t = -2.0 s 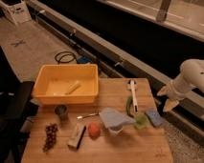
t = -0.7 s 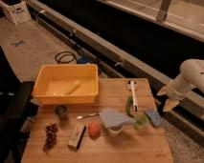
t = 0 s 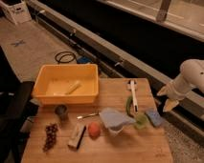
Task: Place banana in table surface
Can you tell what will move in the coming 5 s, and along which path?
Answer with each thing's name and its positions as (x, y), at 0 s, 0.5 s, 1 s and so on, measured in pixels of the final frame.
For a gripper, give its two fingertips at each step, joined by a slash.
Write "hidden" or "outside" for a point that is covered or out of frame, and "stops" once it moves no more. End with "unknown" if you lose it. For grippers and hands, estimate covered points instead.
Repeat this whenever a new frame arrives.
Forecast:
robot's right gripper: (164, 112)/(157, 95) (162, 106)/(154, 89) (142, 96)/(133, 79) (142, 96)/(133, 79) (140, 93)/(130, 77) (121, 82)/(109, 67) (101, 75)/(87, 63) (101, 76)/(88, 63) (93, 73)/(78, 63) (83, 75)/(69, 67) (81, 75)/(69, 64)

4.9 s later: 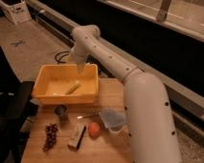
robot's right gripper: (80, 75)/(67, 65) (82, 74)/(72, 61) (81, 76)/(70, 63) (78, 78)/(65, 69) (77, 81)/(64, 72) (76, 90)/(64, 81) (76, 91)/(64, 82) (76, 91)/(65, 82) (79, 89)/(68, 81) (79, 88)/(68, 80) (78, 89)/(66, 83)

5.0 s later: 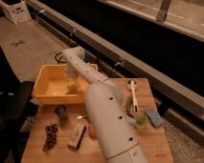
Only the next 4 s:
yellow banana: (73, 88) (73, 88) (72, 87) (72, 82) (76, 75) (91, 76) (105, 85) (107, 93) (106, 96)
robot's right gripper: (78, 89)/(66, 83) (75, 91)/(67, 86) (72, 88)/(71, 87) (73, 84)/(72, 83) (77, 75)/(76, 74) (92, 75)/(91, 74) (108, 85)/(107, 84) (109, 94)/(107, 90) (110, 102)/(103, 90)

